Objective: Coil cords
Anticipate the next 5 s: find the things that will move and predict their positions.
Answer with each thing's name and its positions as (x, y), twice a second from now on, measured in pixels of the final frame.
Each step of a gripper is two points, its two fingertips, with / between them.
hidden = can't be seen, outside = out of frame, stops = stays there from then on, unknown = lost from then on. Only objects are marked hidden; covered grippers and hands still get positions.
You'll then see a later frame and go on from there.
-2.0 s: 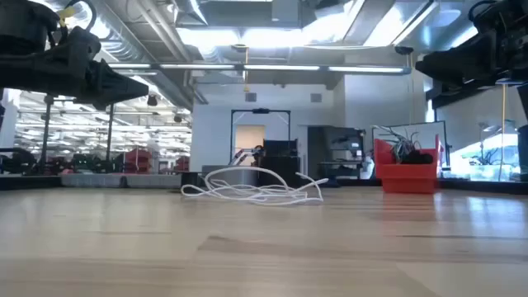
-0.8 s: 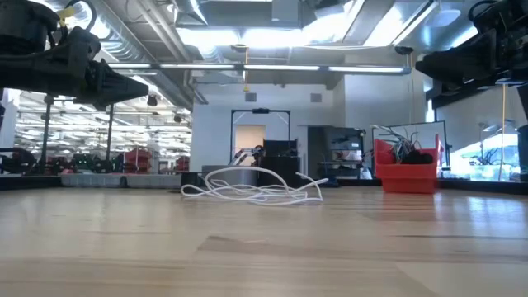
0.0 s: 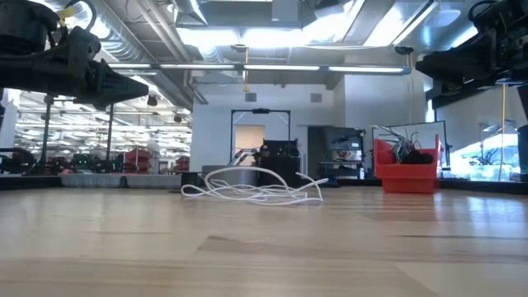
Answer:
robot's right gripper: (421, 62)/(414, 68) (421, 62)/(414, 68) (421, 62)/(414, 68) (427, 50)/(419, 63) (399, 31)/(395, 44) (287, 18)/(289, 26) (179, 36)/(185, 43) (173, 90)/(181, 90) (179, 150)/(183, 136) (186, 168)/(186, 154) (200, 174)/(201, 159)

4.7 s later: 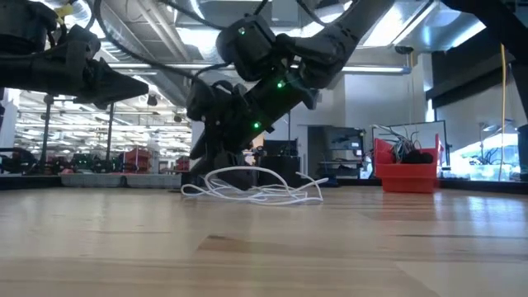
black spool: (191, 181) (193, 181) (196, 181) (198, 177) (178, 142) (163, 123) (162, 126) (162, 128) (165, 131) (170, 113) (176, 90)
robot's left gripper: (147, 93)/(147, 91) (147, 93)/(147, 92) (147, 93)/(147, 92) (147, 93)/(147, 92) (147, 90)/(146, 88) (146, 101)/(143, 101) (157, 111)/(155, 111) (164, 116)/(161, 117) (162, 121)/(162, 121) (167, 102)/(167, 102) (172, 62)/(172, 62)
robot's right gripper: (192, 176)/(192, 161) (200, 178)/(200, 163) (200, 176)/(202, 166) (207, 171)/(207, 170) (193, 129)/(193, 129) (179, 113)/(179, 113) (178, 111)/(178, 111) (176, 110)/(176, 110) (176, 111)/(177, 111) (224, 96)/(229, 98) (205, 106)/(212, 104)

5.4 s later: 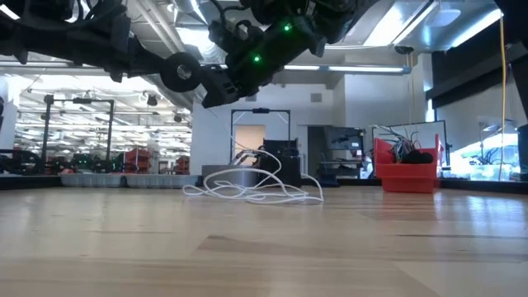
black spool: (181, 72) (182, 69) (182, 68) (182, 64) (185, 67) (184, 77) (176, 68) (169, 60) (167, 59) stops
robot's left gripper: (171, 67)/(171, 67) (171, 65)/(171, 65) (171, 65)/(171, 65) (173, 56)/(173, 56) (176, 65)/(176, 65) (175, 82)/(175, 82) (172, 60)/(172, 60) (168, 49)/(168, 49) stops
robot's right gripper: (203, 107)/(211, 105) (211, 120)/(214, 119) (228, 138)/(229, 136) (200, 121)/(201, 121) (181, 96)/(181, 95) (213, 69)/(213, 69) (214, 96)/(215, 96) (184, 101)/(185, 101) (223, 95)/(231, 97) (209, 133)/(217, 127) (199, 123)/(202, 121)

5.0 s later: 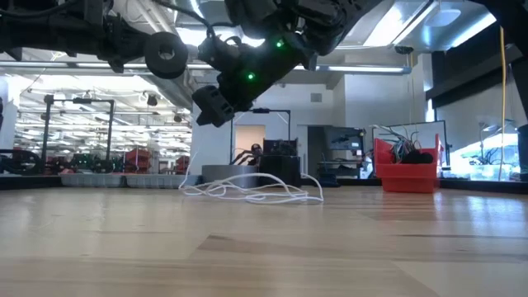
black spool: (167, 55) (166, 48) (166, 39) (169, 28) (182, 42) (183, 72) (188, 82) (189, 81) (188, 81) (189, 76) (191, 66)
white cord: (243, 185) (238, 184) (234, 184) (234, 182) (233, 183) (233, 184) (236, 184) (247, 185) stops
robot's left gripper: (165, 47)/(165, 47) (165, 37)/(165, 37) (165, 35)/(165, 35) (168, 27)/(168, 27) (180, 39)/(180, 39) (186, 63)/(186, 63) (186, 69)/(186, 69) (186, 68)/(186, 68) (186, 68)/(186, 68) (186, 69)/(186, 69) (188, 56)/(188, 56)
robot's right gripper: (199, 123)/(202, 121) (185, 114)/(186, 113) (171, 100)/(171, 100) (167, 94)/(168, 94) (165, 92)/(166, 92) (171, 106)/(172, 106) (197, 78)/(207, 80) (206, 137)/(215, 135) (213, 129)/(221, 127) (221, 142)/(225, 140) (201, 124)/(201, 124)

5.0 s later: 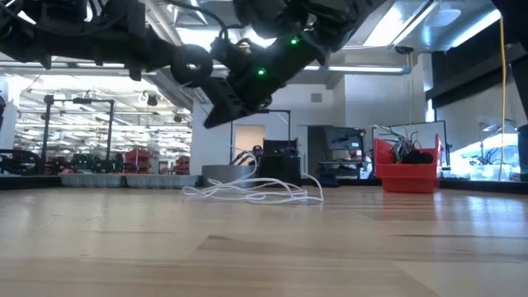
black spool: (191, 66) (194, 87) (188, 83) (176, 75) (177, 67) (177, 66) (177, 66) (178, 57) (180, 43) stops
white cord: (248, 184) (242, 182) (251, 181) (246, 184) (240, 186) (240, 186) (240, 186) (240, 185) (238, 184) (234, 184) (229, 183)
robot's left gripper: (188, 56)/(188, 56) (193, 81)/(193, 81) (187, 59)/(187, 59) (186, 53)/(186, 53) (184, 51)/(184, 51) (184, 50)/(184, 50) (184, 50)/(184, 50) (184, 44)/(184, 44) (182, 29)/(182, 29) (182, 22)/(182, 22) (185, 33)/(185, 33)
robot's right gripper: (201, 124)/(201, 124) (198, 84)/(199, 84) (231, 104)/(232, 104) (180, 131)/(183, 131) (224, 83)/(232, 86) (218, 153)/(226, 148) (206, 151)/(214, 147) (211, 146)/(212, 146) (193, 120)/(194, 120) (177, 127)/(177, 127) (166, 113)/(166, 113)

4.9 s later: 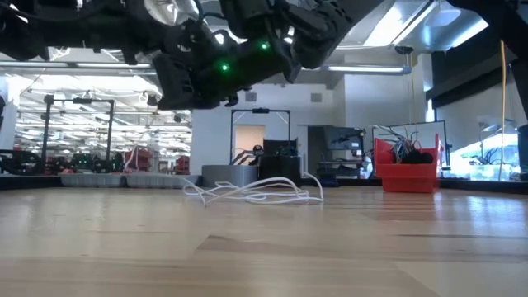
black spool: (183, 43) (185, 35) (186, 72) (185, 104) (182, 116) (183, 115) (183, 115) (183, 114) (184, 112) (187, 98) (190, 76)
white cord: (229, 183) (229, 183) (226, 183) (232, 186) (240, 186) stops
robot's left gripper: (183, 35)/(183, 35) (184, 26)/(184, 26) (193, 66)/(193, 66) (193, 92)/(193, 92) (193, 97)/(193, 97) (194, 96)/(194, 96) (194, 96)/(194, 96) (194, 95)/(194, 95) (194, 95)/(194, 95) (197, 86)/(197, 86) (197, 44)/(197, 44)
robot's right gripper: (161, 108)/(161, 108) (152, 107)/(152, 107) (139, 95)/(139, 95) (156, 97)/(156, 97) (186, 100)/(186, 100) (233, 136)/(239, 133) (225, 159)/(230, 157) (231, 167)/(234, 165) (226, 159)/(229, 157) (227, 158)/(227, 158) (209, 131)/(209, 131)

